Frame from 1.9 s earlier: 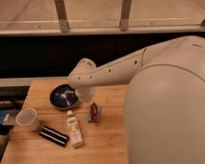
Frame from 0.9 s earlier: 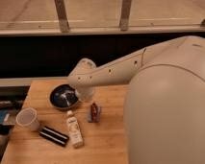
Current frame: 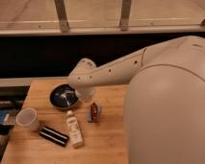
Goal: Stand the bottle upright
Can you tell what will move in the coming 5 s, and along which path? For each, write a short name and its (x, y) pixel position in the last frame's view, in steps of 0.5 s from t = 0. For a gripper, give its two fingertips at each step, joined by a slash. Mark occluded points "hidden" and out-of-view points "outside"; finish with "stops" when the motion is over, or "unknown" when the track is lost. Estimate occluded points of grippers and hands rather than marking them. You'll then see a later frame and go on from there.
robot's right gripper: (84, 101)/(89, 101) (77, 102)/(96, 100) (75, 102)/(98, 99) (68, 107)/(90, 102) (64, 114)/(85, 107) (61, 120)/(81, 110) (62, 122)/(82, 113) (62, 122)/(82, 114) (62, 122)/(81, 114) (65, 123)/(78, 116) (71, 119)/(73, 118)

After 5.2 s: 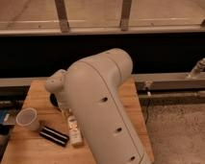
white plastic bottle: (75, 129) (78, 118) (81, 109) (83, 103) (79, 102) (79, 103) (79, 103) (79, 102) (79, 102) (78, 102) (78, 104)
robot's right gripper: (72, 116)/(73, 116) (74, 106)/(75, 105) (78, 93)/(79, 92) (79, 90)/(81, 90) (77, 89)/(78, 89) (77, 91)/(78, 90) (77, 91)/(78, 91) (77, 90)/(78, 90) (76, 90)/(78, 89) (74, 91)/(79, 89) (68, 94)/(87, 90)

